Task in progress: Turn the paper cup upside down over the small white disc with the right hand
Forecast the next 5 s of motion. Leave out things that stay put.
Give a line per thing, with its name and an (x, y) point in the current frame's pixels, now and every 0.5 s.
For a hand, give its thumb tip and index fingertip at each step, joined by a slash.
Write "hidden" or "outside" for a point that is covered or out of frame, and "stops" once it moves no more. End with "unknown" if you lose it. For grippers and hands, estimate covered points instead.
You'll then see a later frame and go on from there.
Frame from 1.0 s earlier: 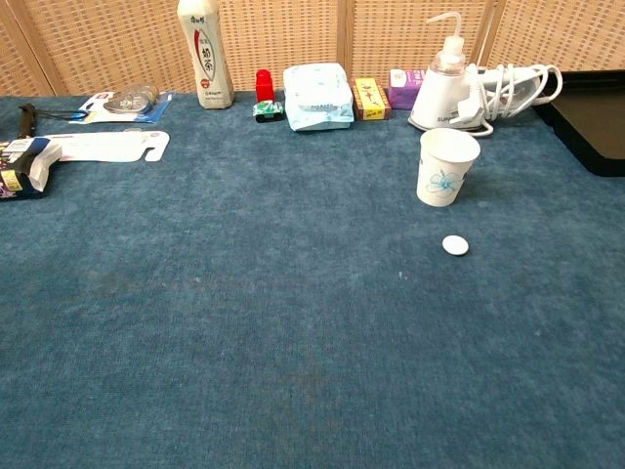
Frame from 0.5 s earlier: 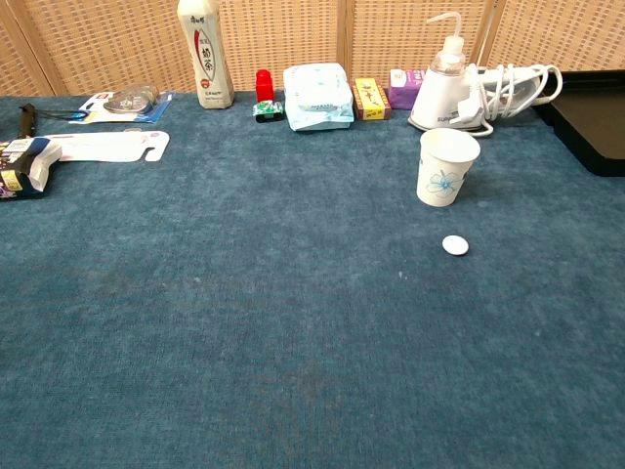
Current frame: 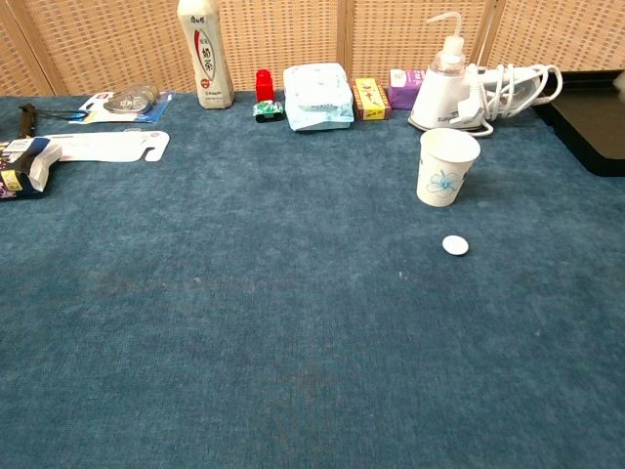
white paper cup with flower print: (446, 167) (446, 167) (446, 167) (446, 167) (446, 167) (450, 169) (435, 165) (424, 179) (436, 190) (448, 194) (448, 194)
right robot hand: outside (512, 137)/(493, 63) (449, 148)/(437, 88) (433, 163)/(423, 113) (435, 171)/(426, 126) (438, 174)/(438, 134) (425, 162)/(435, 131) (422, 172)/(431, 148) (440, 184)/(442, 151) (447, 188)/(433, 144) (430, 207)/(413, 166)

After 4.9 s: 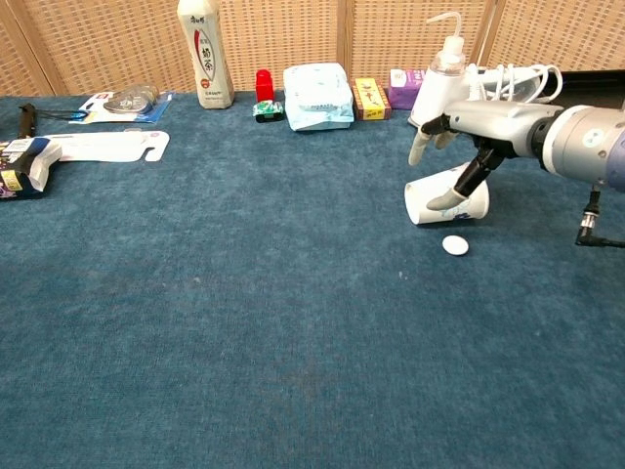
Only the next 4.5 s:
white paper cup with flower print: (448, 194) (449, 195) (450, 196) (441, 184) (423, 180) (419, 197) (438, 211) (454, 212) (471, 220) (479, 226)
right robot hand: (428, 205)/(411, 163) (435, 214)/(420, 174) (432, 216)/(427, 182) (420, 193)/(421, 161) (406, 175)/(412, 147) (404, 191)/(410, 162) (425, 206)/(429, 175) (446, 208)/(441, 174) (454, 198)/(441, 156) (478, 164)/(469, 120)

